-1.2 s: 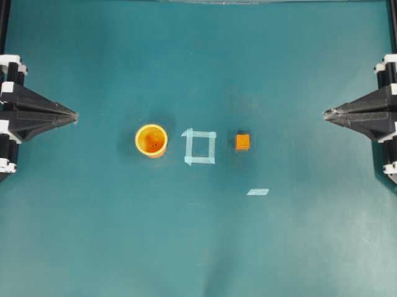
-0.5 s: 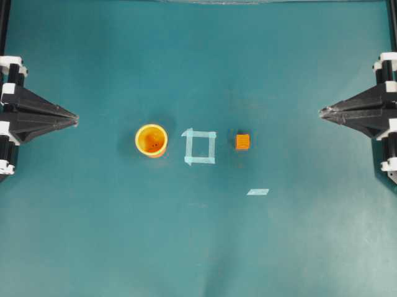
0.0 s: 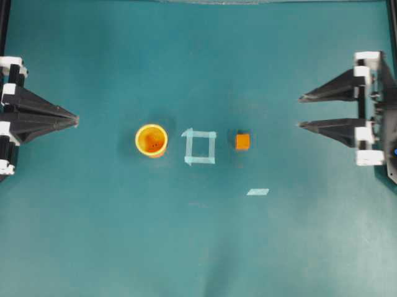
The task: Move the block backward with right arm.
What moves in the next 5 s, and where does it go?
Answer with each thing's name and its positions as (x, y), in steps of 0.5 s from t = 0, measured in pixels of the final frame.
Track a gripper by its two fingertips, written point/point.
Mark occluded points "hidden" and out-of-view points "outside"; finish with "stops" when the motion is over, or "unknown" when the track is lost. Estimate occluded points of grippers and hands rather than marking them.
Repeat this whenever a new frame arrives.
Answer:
orange block: (243, 142) (243, 142) (243, 142) (243, 140) (243, 137) (245, 132) (247, 126) (248, 107) (248, 65) (248, 23) (248, 10)
robot's right gripper: (302, 135)/(302, 90) (264, 141)/(266, 102) (243, 152)/(245, 115) (240, 161)/(241, 125) (239, 151)/(241, 121) (240, 147)/(242, 120) (240, 139)/(242, 109) (241, 134)/(244, 105) (240, 80)/(250, 54) (237, 29)/(252, 5) (237, 0)/outside

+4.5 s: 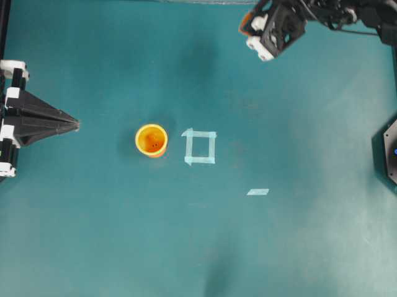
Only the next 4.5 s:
orange block: (248, 24) (248, 10) (247, 0) stops
robot's right gripper: (237, 30)/(252, 6) (237, 1)/outside stops

